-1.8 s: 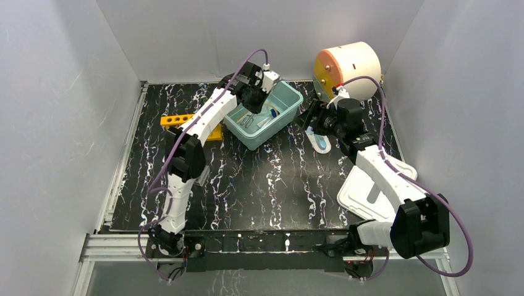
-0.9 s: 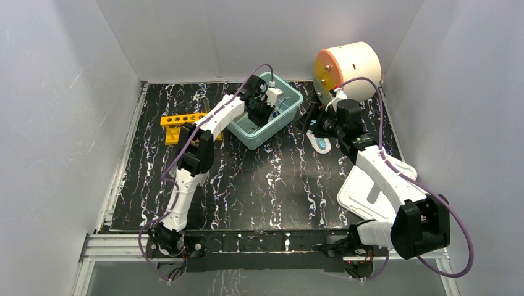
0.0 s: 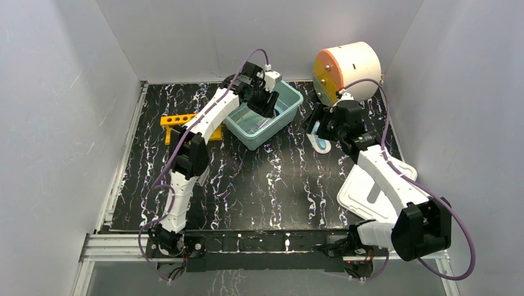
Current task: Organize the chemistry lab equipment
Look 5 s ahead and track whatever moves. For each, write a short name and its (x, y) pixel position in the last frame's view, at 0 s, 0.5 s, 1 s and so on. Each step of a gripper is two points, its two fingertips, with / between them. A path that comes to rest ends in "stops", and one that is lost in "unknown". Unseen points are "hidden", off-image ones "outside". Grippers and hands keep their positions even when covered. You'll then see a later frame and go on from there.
white bin lid: (377, 187) (377, 187) (377, 187) (377, 187) (377, 187) (377, 187) (371, 182) (354, 175) (345, 169) (342, 164) (340, 165)
robot's left gripper: (263, 111)/(272, 116) (235, 82)/(259, 89) (216, 125)/(239, 134) (224, 141)/(244, 148) (228, 141)/(248, 146) (231, 136)/(251, 141) (239, 139)/(258, 144) (270, 149)/(289, 158) (300, 158)/(315, 167) (309, 164)/(315, 167) (311, 163)/(313, 165)
robot's right gripper: (302, 125)/(319, 130) (318, 132)/(336, 140) (323, 146)/(342, 155) (335, 166)/(352, 174) (351, 169)/(362, 174) (352, 169)/(359, 172) (349, 164)/(353, 166) (339, 151)/(341, 154) (337, 144)/(338, 146) (336, 139)/(337, 142) (335, 135)/(338, 141)

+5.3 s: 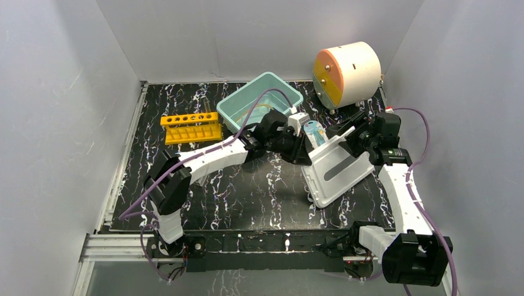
white bin lid: (339, 166) (303, 125) (295, 105) (291, 82) (291, 69) (289, 69) (284, 82) (275, 89) (260, 92) (260, 93) (261, 96)
robot's left gripper: (308, 161)/(310, 162) (277, 123)/(279, 124) (263, 105)/(264, 104) (252, 83)/(252, 81) (248, 74)/(247, 72) (247, 74)/(247, 72) (239, 95)/(243, 82) (208, 112)/(225, 97) (205, 117)/(223, 103) (212, 123)/(229, 109) (215, 123)/(230, 111)
robot's right gripper: (331, 128)/(341, 142) (332, 113)/(346, 123) (329, 106)/(338, 119) (327, 88)/(331, 103) (329, 63)/(329, 77) (318, 57)/(317, 63) (317, 65)/(316, 67) (297, 73)/(297, 75) (282, 77)/(283, 79) (283, 77)/(284, 79) (283, 83)/(284, 87)

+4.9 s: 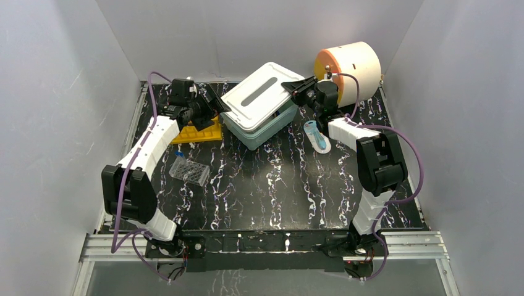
robot's left gripper: (214, 122)/(230, 109) (219, 124)/(234, 111) (219, 127)/(234, 114) (224, 130)/(238, 117) (224, 130)/(239, 118) (220, 131)/(235, 121) (220, 132)/(236, 121) (218, 131)/(234, 121) (217, 129)/(229, 121) (212, 131)/(223, 124) (206, 123)/(221, 115)
robot's right gripper: (283, 83)/(284, 86) (282, 88)/(284, 94) (285, 88)/(290, 98) (298, 95)/(306, 107) (297, 103)/(309, 111) (299, 97)/(311, 103) (299, 96)/(312, 99) (293, 97)/(305, 99) (291, 98)/(304, 100) (289, 100)/(299, 101) (286, 94)/(300, 96)

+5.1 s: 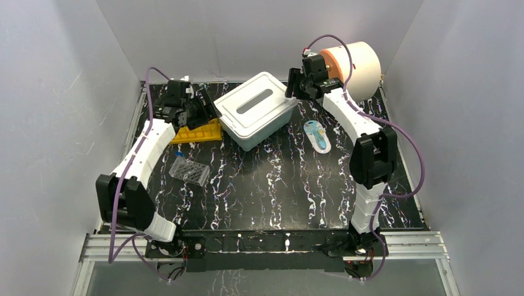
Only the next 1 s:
robot's left gripper: (205, 122)/(220, 115) (185, 138)/(207, 126) (161, 156)/(185, 143)
robot's right gripper: (286, 94)/(300, 96) (290, 113)/(311, 114) (328, 127)/(354, 131)

